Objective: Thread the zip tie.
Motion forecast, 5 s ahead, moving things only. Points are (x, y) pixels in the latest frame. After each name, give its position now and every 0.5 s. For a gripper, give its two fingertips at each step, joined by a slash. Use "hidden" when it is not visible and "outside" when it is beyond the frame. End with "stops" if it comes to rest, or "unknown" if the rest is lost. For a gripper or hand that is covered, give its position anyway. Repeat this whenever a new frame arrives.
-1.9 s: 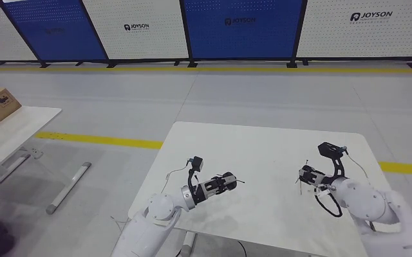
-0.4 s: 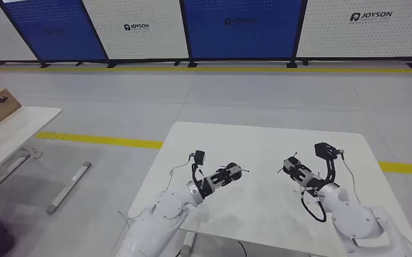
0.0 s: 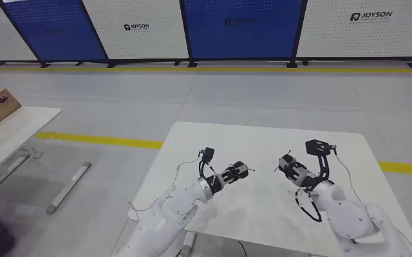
black zip tie: (283, 161) (283, 161) (283, 161) (283, 161) (276, 157) (277, 157) (276, 157) (273, 159) stops
robot's right gripper: (279, 160)/(279, 160) (279, 160)/(279, 160) (279, 160)/(279, 160) (279, 159)/(280, 159) (272, 156)/(273, 156) (273, 154)/(273, 154) (272, 155)/(273, 155) (268, 157)/(268, 157) stops

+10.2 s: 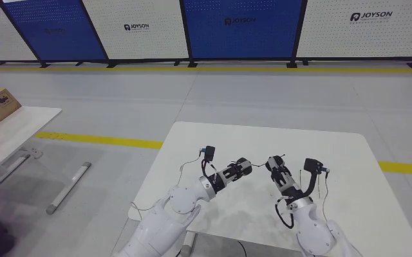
robot's right gripper: (269, 157)/(269, 157) (268, 157)/(269, 157) (265, 159)/(265, 159) (265, 158)/(265, 159) (265, 157)/(265, 157) (264, 158)/(264, 158) (264, 158)/(268, 160) (262, 162)/(270, 165) (266, 162)/(266, 162) stops

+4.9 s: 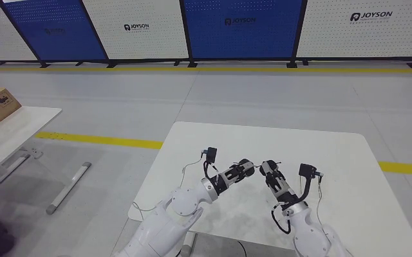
robot's left gripper: (253, 162)/(253, 162) (251, 162)/(251, 162) (252, 165)/(253, 164) (255, 166)/(256, 165) (257, 167)/(257, 167) (257, 169)/(257, 168) (252, 171)/(259, 165) (256, 167)/(256, 167) (256, 168)/(256, 168) (253, 165)/(253, 165) (249, 160)/(249, 160)
robot's right gripper: (262, 162)/(262, 162) (265, 162)/(265, 162) (265, 162)/(265, 162) (264, 163)/(264, 163) (263, 165)/(263, 165) (263, 166)/(263, 166) (266, 165)/(266, 165) (267, 165)/(267, 165) (264, 166)/(264, 166) (259, 164)/(268, 166) (270, 167)/(289, 175)

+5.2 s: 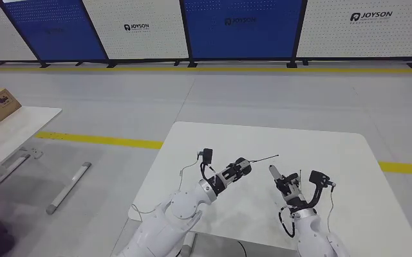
black zip tie: (243, 163) (243, 163) (244, 164) (246, 166) (247, 167) (248, 168) (249, 169) (249, 170) (249, 170) (248, 171) (247, 167)
black zip tie: (265, 159) (265, 158) (267, 160) (268, 162) (269, 164) (270, 165) (270, 167) (270, 168) (270, 168) (270, 168) (269, 161)
robot's left gripper: (249, 160)/(249, 160) (249, 160)/(249, 159) (251, 162)/(251, 161) (253, 164)/(253, 164) (249, 161)/(249, 161) (253, 165)/(253, 165) (254, 168)/(255, 168) (256, 169)/(256, 169) (250, 169)/(256, 166) (255, 168)/(255, 168) (250, 162)/(250, 162)
robot's right gripper: (270, 167)/(289, 175) (263, 168)/(294, 170) (258, 172)/(283, 172) (256, 171)/(268, 170) (259, 170)/(270, 170) (262, 169)/(270, 168) (266, 166)/(270, 166) (268, 167)/(268, 167) (269, 167)/(269, 167) (269, 166)/(269, 166) (265, 168)/(278, 168)

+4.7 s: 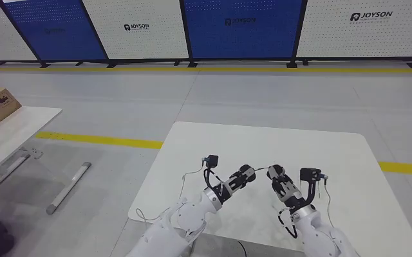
black zip tie: (248, 171) (245, 164) (247, 166) (250, 169) (252, 171) (253, 173) (255, 173) stops
black zip tie: (270, 168) (268, 157) (270, 158) (273, 161) (276, 164) (277, 166) (278, 165) (280, 164) (282, 166) (282, 168) (280, 170)
robot's left gripper: (254, 168)/(254, 168) (249, 160)/(250, 160) (251, 162)/(251, 161) (254, 165)/(254, 165) (256, 167)/(256, 167) (258, 169)/(258, 169) (258, 168)/(258, 168) (259, 168)/(259, 168) (260, 169)/(260, 169) stops
robot's right gripper: (269, 167)/(269, 167) (265, 170)/(288, 171) (259, 175)/(282, 174) (261, 171)/(273, 170) (260, 171)/(267, 170) (261, 170)/(265, 169) (264, 169)/(264, 169) (264, 170)/(264, 170) (261, 171)/(269, 170) (265, 170)/(265, 170) (264, 171)/(264, 171)

